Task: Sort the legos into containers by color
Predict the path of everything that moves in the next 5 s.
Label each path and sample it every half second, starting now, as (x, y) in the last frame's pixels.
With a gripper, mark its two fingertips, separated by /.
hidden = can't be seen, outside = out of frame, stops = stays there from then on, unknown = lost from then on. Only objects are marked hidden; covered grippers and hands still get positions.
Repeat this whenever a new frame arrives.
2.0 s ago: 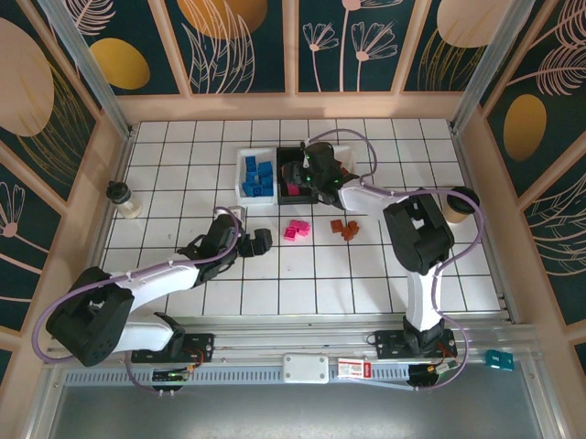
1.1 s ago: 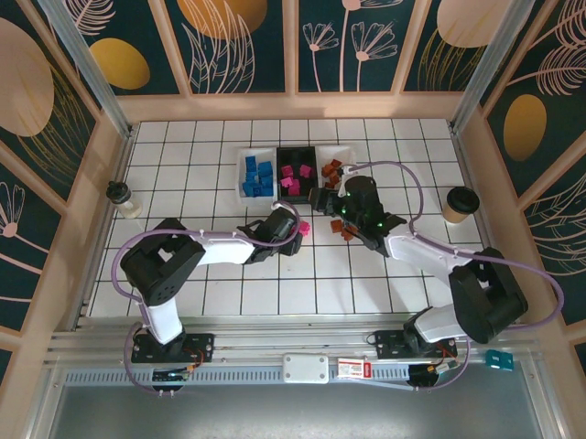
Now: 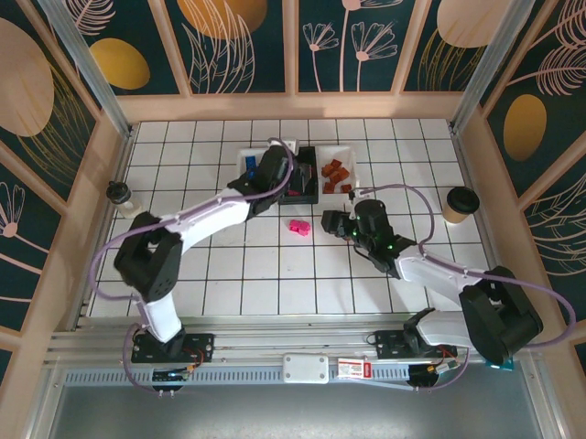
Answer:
robot's left gripper: (295, 169)/(303, 169) (290, 165)/(314, 164) (274, 190)/(304, 191) (264, 210)/(294, 212) (268, 215)/(297, 218) (261, 221)/(291, 223) (260, 224)/(289, 227) (259, 223)/(288, 225) (256, 224)/(286, 225) stops
robot's right gripper: (326, 214)/(343, 215) (345, 218)/(363, 222) (348, 219)/(363, 224) (350, 220)/(356, 222) (339, 170)/(346, 172) (331, 193)/(348, 196) (336, 233)/(349, 235) (337, 210)/(343, 210) (326, 170)/(341, 172) (326, 211)/(344, 212) (334, 222)/(343, 222)

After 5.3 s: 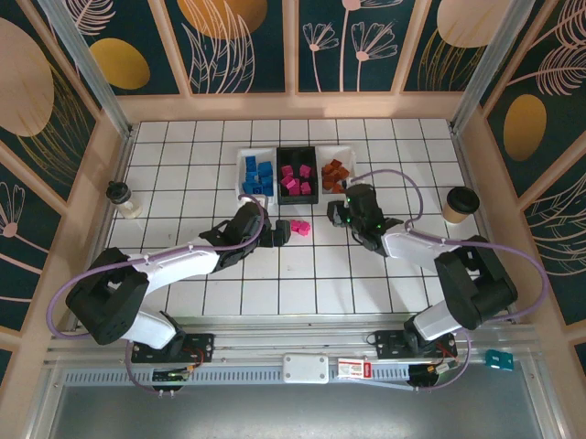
pink lego brick: (296, 225) (296, 225) (296, 225) hidden hidden hidden hidden hidden hidden (305, 178) (305, 178)
robot's left gripper: (254, 224)/(284, 226) (254, 224)/(284, 226) (257, 224)/(287, 225) (280, 219)/(300, 221) (260, 223)/(280, 223) (265, 228)/(283, 229) (274, 219)/(283, 220) (291, 168)/(299, 168) (280, 153)/(308, 152) (236, 178)/(267, 175) (211, 199)/(242, 192)
robot's right gripper: (333, 206)/(340, 206) (331, 161)/(341, 163) (328, 178)/(345, 180) (332, 198)/(349, 200) (334, 195)/(351, 197) (334, 198)/(351, 200) (330, 213)/(346, 214) (316, 230)/(332, 230) (299, 226)/(316, 227) (299, 222)/(306, 222) (298, 188)/(304, 188)

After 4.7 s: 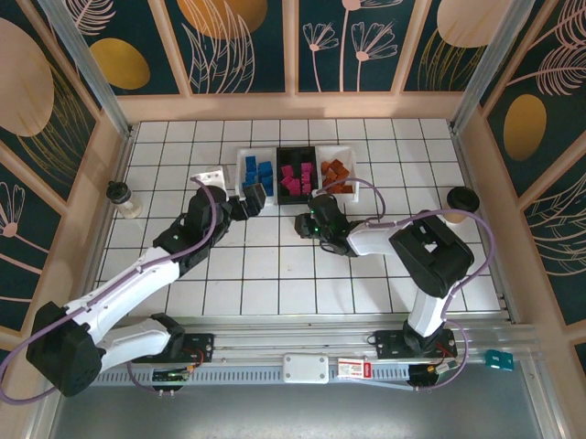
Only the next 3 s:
robot's left gripper: (225, 191)/(257, 186) (201, 199)/(233, 191) (173, 181)/(209, 171) (156, 206)/(190, 200) (155, 196)/(188, 191) (149, 207)/(182, 198) (149, 207)/(181, 198)
robot's right gripper: (299, 221)/(305, 221) (292, 162)/(310, 163) (325, 164)/(353, 166) (364, 167)/(395, 176) (416, 187)/(447, 199) (397, 199)/(427, 204) (398, 194)/(429, 200)

